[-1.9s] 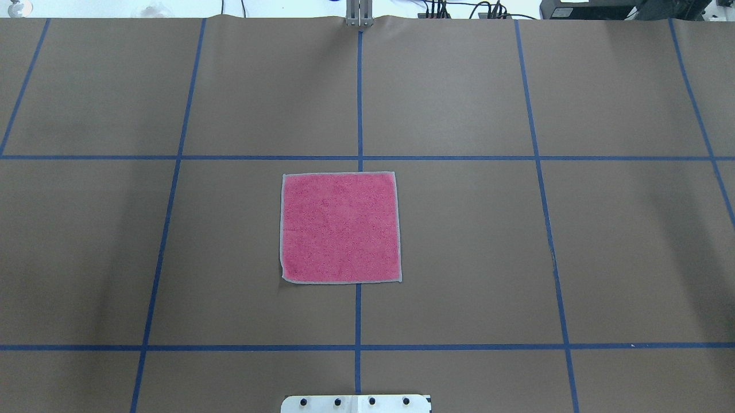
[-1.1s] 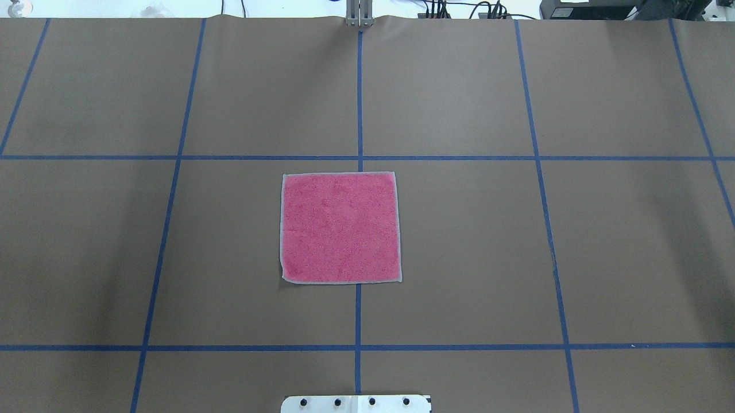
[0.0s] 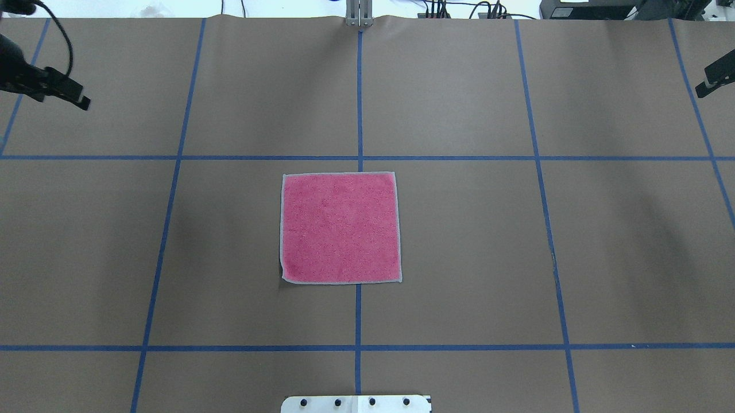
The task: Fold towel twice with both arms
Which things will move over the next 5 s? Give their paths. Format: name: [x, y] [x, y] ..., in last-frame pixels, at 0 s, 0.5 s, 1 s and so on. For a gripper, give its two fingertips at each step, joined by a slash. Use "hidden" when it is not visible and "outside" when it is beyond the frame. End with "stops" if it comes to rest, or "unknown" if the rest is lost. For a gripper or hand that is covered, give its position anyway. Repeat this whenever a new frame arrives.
robot's left gripper: [87, 113]/[127, 115] [208, 178]/[245, 161] [250, 223]/[286, 205] [268, 244]/[305, 227] [271, 250]/[308, 234] [275, 265]/[312, 250] stops
robot's right gripper: [693, 94]/outside [615, 111]/[653, 115] [510, 141]/[548, 157] [457, 185]/[495, 200] [411, 231]/[450, 246] [396, 242]/[436, 257] [388, 260]/[423, 272] [376, 263]/[414, 274] [373, 263]/[412, 274] stops

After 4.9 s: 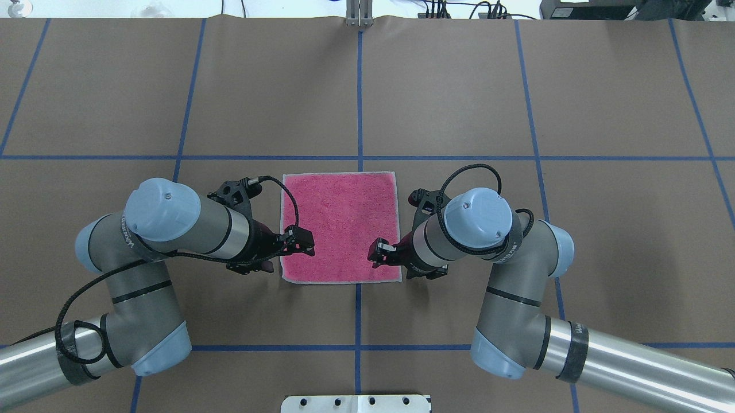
robot's left gripper: [275, 267]/[312, 252] [275, 267]/[312, 252] [275, 267]/[312, 252] [275, 267]/[312, 252] [275, 268]/[312, 252] [275, 267]/[313, 252] [276, 269]/[314, 253] [279, 275]/[314, 261] [284, 279]/[313, 268] [297, 275]/[300, 274] [304, 272]/[304, 272]
robot's right gripper: [376, 265]/[407, 274] [375, 265]/[406, 274] [376, 265]/[404, 274] [376, 265]/[404, 274] [385, 268]/[392, 270] [387, 268]/[388, 269] [383, 267]/[384, 268] [383, 267]/[384, 267] [384, 266]/[384, 266] stops

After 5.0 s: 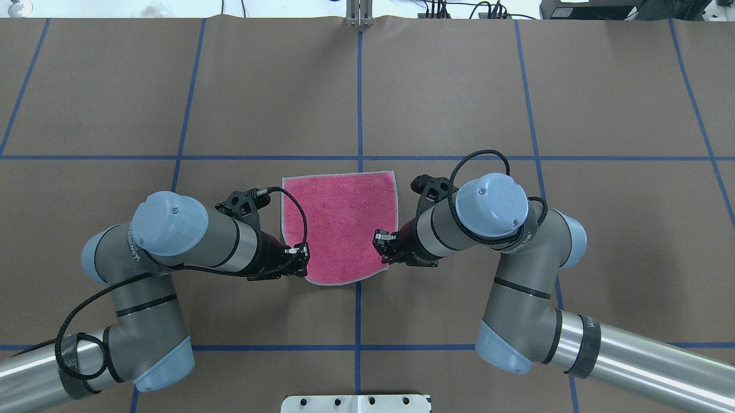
pink and grey towel: [341, 226] [342, 210] [343, 201] stops
robot's left gripper: [304, 271]/[305, 271] [298, 244]/[298, 244] [292, 223]/[292, 223] [295, 221]/[295, 221] [295, 220]/[295, 220] [299, 214]/[300, 214] [294, 204]/[295, 204] [294, 205]/[294, 205] [291, 207]/[300, 201] [276, 213]/[309, 190] [278, 213]/[312, 190]
robot's right gripper: [385, 260]/[386, 260] [394, 239]/[395, 239] [398, 216]/[399, 216] [389, 199]/[389, 199] [392, 191]/[392, 191] [390, 187]/[390, 187] [386, 184]/[387, 184] [386, 182]/[387, 183] [382, 179]/[392, 184] [371, 171]/[405, 189] [372, 166]/[408, 185]

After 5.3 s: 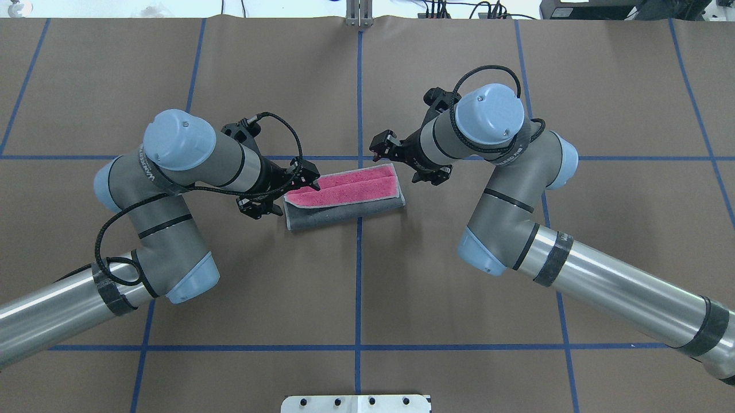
robot's left gripper: [287, 209]/[321, 186] [293, 209]/[327, 186] [297, 209]/[330, 187] [310, 206]/[342, 183] [320, 203]/[353, 180] [325, 200]/[358, 177] [334, 191]/[366, 168] [337, 188]/[369, 165] [346, 181]/[378, 157] [345, 172]/[376, 149] [346, 168]/[377, 145]
robot's right gripper: [382, 153]/[418, 172] [396, 143]/[432, 162] [398, 141]/[433, 161] [402, 138]/[437, 158] [409, 140]/[444, 160] [411, 140]/[447, 160] [412, 139]/[448, 159] [414, 139]/[449, 159] [418, 139]/[453, 159] [424, 142]/[460, 162] [430, 143]/[465, 161]

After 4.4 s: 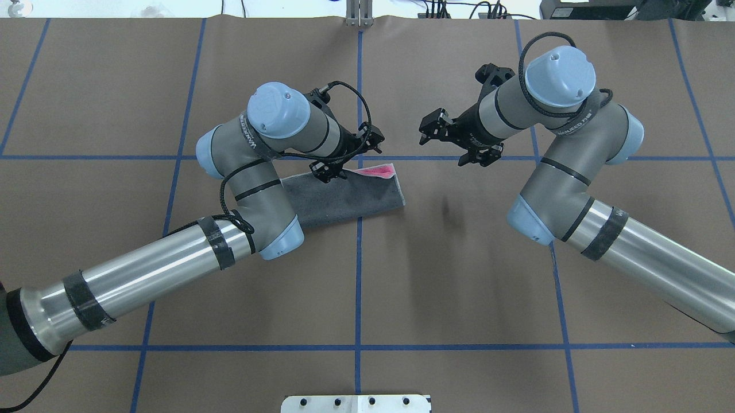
pink and grey towel: [342, 196] [342, 194] [342, 193] [342, 193] [342, 193] [342, 193] [342, 193] [342, 193] [343, 193] [354, 189] [371, 183]
robot's left gripper: [346, 175]/[378, 151] [345, 168]/[376, 145] [348, 157]/[379, 133] [335, 125]/[366, 98] [316, 101]/[347, 72] [309, 97]/[341, 68] [305, 99]/[336, 71] stops
robot's right gripper: [423, 142]/[459, 161] [428, 143]/[464, 161] [429, 146]/[464, 164] [412, 170]/[449, 187] [395, 179]/[431, 197] [388, 179]/[424, 197] [384, 187]/[418, 204] [390, 195]/[406, 204] [398, 194]/[399, 194] [419, 175]/[419, 176] [431, 159]/[432, 160]

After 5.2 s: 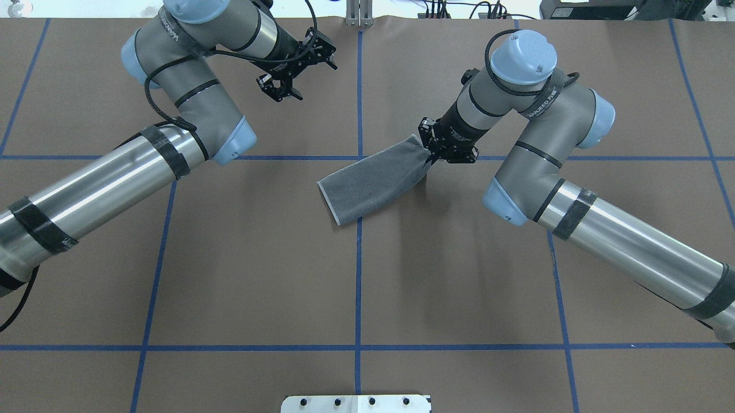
pink and grey towel: [377, 180] [385, 183] [392, 186] [386, 205] [376, 223] [367, 240] [358, 255] [354, 264] stops
robot's left gripper: [302, 96]/[333, 68] [300, 97]/[332, 70] [298, 98]/[329, 70] [296, 97]/[328, 70] [293, 94]/[324, 66] [292, 93]/[323, 66] [292, 94]/[323, 67] [277, 115]/[308, 88] [257, 175]/[287, 142] [292, 262]/[325, 230] [300, 309]/[335, 280]
robot's right gripper: [434, 152]/[434, 153] [448, 145]/[448, 145] [444, 185]/[445, 185] [409, 243]/[410, 244] [372, 283]/[373, 284] [351, 280]/[351, 281] [332, 269]/[350, 278] [334, 213]/[375, 237] [431, 132]/[468, 157] [514, 107]/[551, 126] [522, 106]/[558, 124]

